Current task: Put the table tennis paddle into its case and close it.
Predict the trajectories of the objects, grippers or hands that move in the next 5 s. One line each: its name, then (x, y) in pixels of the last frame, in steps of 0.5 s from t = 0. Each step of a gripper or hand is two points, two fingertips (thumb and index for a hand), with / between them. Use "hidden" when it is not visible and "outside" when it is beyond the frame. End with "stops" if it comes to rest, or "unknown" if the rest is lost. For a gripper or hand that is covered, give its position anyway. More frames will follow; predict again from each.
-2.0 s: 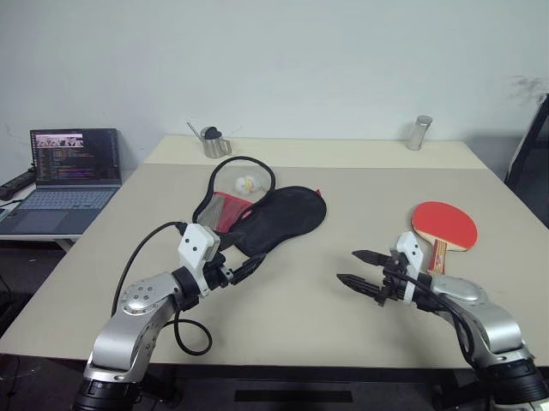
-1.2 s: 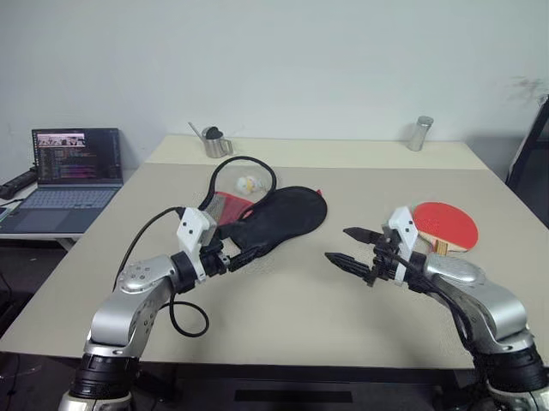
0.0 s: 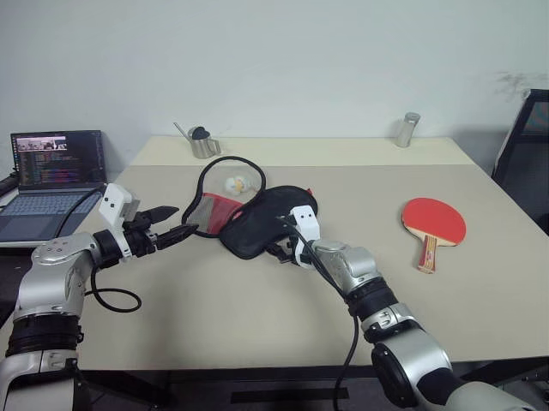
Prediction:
red table tennis paddle: (433, 228) (433, 228) (433, 228) (431, 227) (430, 226) (430, 226) (431, 226) (432, 227) (439, 229) (441, 229) (444, 229)
left gripper: (179, 209)/(199, 226) (181, 207)/(201, 224) (185, 207)/(204, 226) (197, 206)/(214, 227) (187, 209)/(203, 229) (177, 212)/(194, 232) (184, 213)/(200, 234) (191, 215)/(207, 236) (214, 232)/(229, 249) (219, 226)/(235, 236) (239, 223)/(247, 228)
right gripper: (271, 229)/(258, 245) (267, 233)/(260, 241) (274, 233)/(270, 238) (276, 232)/(272, 236) (268, 232)/(262, 236) (262, 237)/(254, 242) (259, 241)/(249, 249) (257, 244)/(243, 256) (299, 223)/(283, 238) (330, 223)/(317, 242) (336, 223)/(323, 242)

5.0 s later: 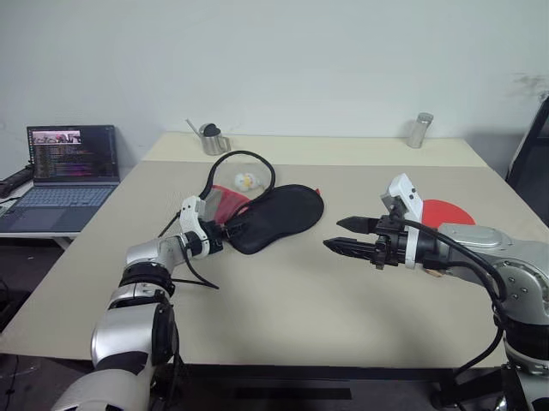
red and black paddle case: (256, 204) (275, 206) (307, 216) (313, 211) (311, 212) (307, 212) (304, 212) (301, 210) (309, 218) (327, 225) (320, 217)
red table tennis paddle: (444, 229) (451, 232) (451, 232) (448, 231) (444, 229) (439, 228) (436, 227) stops
white plush zipper charm: (246, 182) (250, 182) (269, 182) (278, 181) (278, 181) (274, 181) (272, 182) (271, 182) (277, 183) (289, 187) (287, 187)
left gripper: (239, 223)/(247, 228) (256, 233)/(261, 236) (292, 244)/(296, 247) (294, 240)/(299, 243) (274, 234)/(283, 241) (255, 212)/(265, 225) (239, 194)/(250, 212) (237, 197)/(248, 215) (233, 202)/(244, 221) (235, 208)/(246, 226) (238, 209)/(247, 229)
right gripper: (336, 223)/(323, 242) (341, 223)/(327, 241) (357, 223)/(341, 243) (361, 225)/(346, 243) (356, 228)/(341, 244) (343, 232)/(331, 244) (331, 237)/(322, 245) (310, 241)/(304, 245) (334, 250)/(329, 253) (364, 254)/(359, 258) (358, 244)/(353, 249)

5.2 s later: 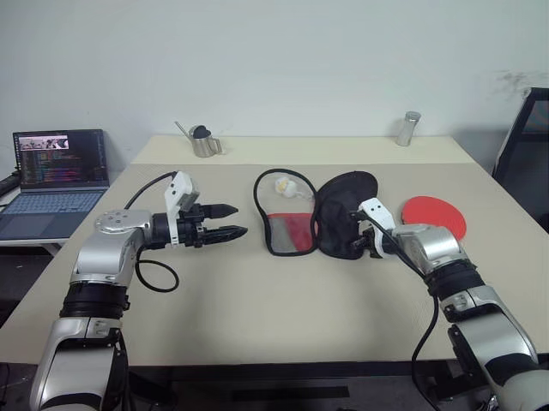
red and black paddle case: (317, 214) (320, 217) (324, 221) (326, 222) (326, 222) (324, 222) (322, 222) (320, 222) stops
red table tennis paddle: (433, 226) (435, 226) (437, 227) (438, 227) (438, 227) (435, 226) (431, 226) (428, 223) (398, 204) (369, 198) (354, 208)
left gripper: (238, 210)/(248, 229) (240, 211)/(250, 231) (242, 213)/(252, 232) (249, 212)/(258, 232) (260, 206)/(269, 228) (272, 204)/(278, 229) (279, 204)/(284, 230) (276, 201)/(281, 227) (259, 202)/(266, 226) (248, 204)/(257, 227) (249, 203)/(258, 227)
right gripper: (356, 241)/(351, 245) (362, 238)/(356, 244) (369, 234)/(363, 243) (388, 223)/(376, 238) (417, 225)/(397, 235) (429, 235)/(408, 240) (426, 239)/(411, 243) (424, 237)/(414, 239) (402, 224)/(392, 226) (377, 224)/(368, 226) (361, 236)/(351, 238)

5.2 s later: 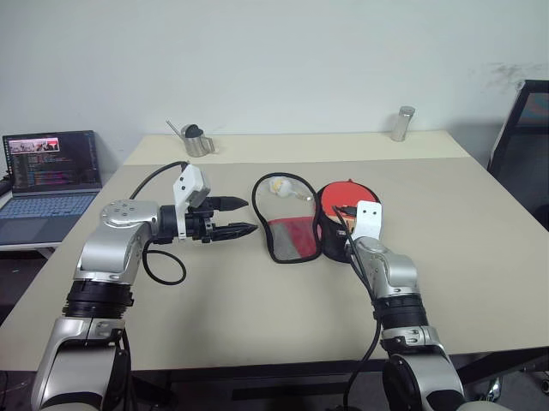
red and black paddle case: (317, 219) (319, 219) (321, 220) (325, 220) (343, 217) (357, 219) (356, 221) (357, 221) (355, 220) (352, 220) (346, 219)
red table tennis paddle: (348, 212) (350, 212) (352, 213) (355, 213) (360, 214) (360, 214) (357, 214) (358, 214) (356, 213) (353, 213) (346, 213)
left gripper: (249, 203)/(258, 227) (252, 203)/(262, 226) (237, 203)/(252, 220) (248, 212)/(265, 225) (291, 190)/(310, 203) (327, 175)/(345, 188) (307, 183)/(320, 200) (282, 188)/(292, 206) stops
right gripper: (354, 241)/(345, 242) (353, 234)/(330, 235) (356, 210)/(335, 233) (360, 200)/(342, 229) (375, 196)/(354, 224) (404, 199)/(378, 217) (402, 213)/(375, 220) (378, 226)/(361, 230) (378, 228)/(363, 225) (380, 234)/(366, 231) (365, 233)/(353, 227)

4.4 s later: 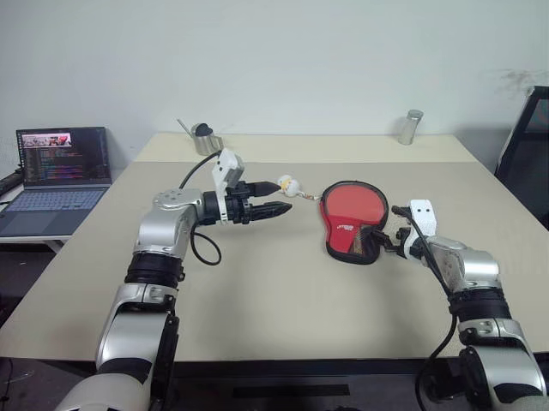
red and black paddle case: (353, 220) (347, 220) (343, 219) (334, 222) (312, 235) (310, 256) (309, 277) (311, 294) stops
red table tennis paddle: (354, 213) (347, 213) (343, 213) (335, 215) (313, 228) (310, 247) (308, 267) (310, 282) stops
white plush zipper charm: (288, 186) (282, 186) (279, 186) (275, 187) (270, 190) (263, 200) (256, 211) (249, 221) (249, 226) stops
left gripper: (281, 187)/(293, 205) (279, 186)/(290, 205) (272, 189)/(283, 208) (253, 212)/(263, 231) (239, 252)/(243, 273) (237, 251)/(242, 274) (235, 251)/(241, 274) (238, 255)/(243, 279) (244, 255)/(249, 280) (243, 253)/(250, 277) (232, 233)/(245, 252)
right gripper: (383, 235)/(369, 231) (368, 234)/(356, 228) (357, 234)/(348, 227) (345, 238)/(338, 233) (321, 253)/(315, 249) (322, 274)/(317, 268) (324, 295)/(318, 288) (329, 312)/(323, 304) (332, 321)/(327, 314) (356, 296)/(336, 302) (333, 267)/(308, 283)

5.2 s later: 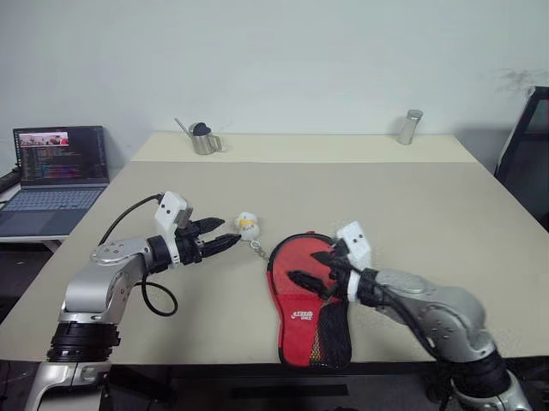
white plush zipper charm: (247, 226) (248, 226) (255, 224) (252, 224) (255, 224) (264, 218) (281, 207) (296, 207) hidden hidden (361, 226)
left gripper: (225, 221)/(241, 236) (222, 205)/(246, 215) (245, 220)/(268, 229) (246, 221)/(270, 231) (249, 223)/(262, 228) (257, 217)/(269, 222) (275, 206)/(285, 212) (294, 208)/(302, 214) (317, 213)/(322, 220) (341, 222)/(345, 230) (356, 230)/(358, 239)
right gripper: (311, 254)/(287, 274) (301, 263)/(277, 282) (298, 261)/(274, 281) (321, 254)/(294, 271) (315, 260)/(290, 277) (315, 264)/(291, 283) (313, 266)/(289, 284) (314, 269)/(291, 287) (316, 278)/(294, 296) (317, 283)/(294, 300) (317, 286)/(295, 302)
human hand: outside outside outside outside outside outside outside outside outside (3, 198)/(23, 191) (9, 221)/(49, 208)

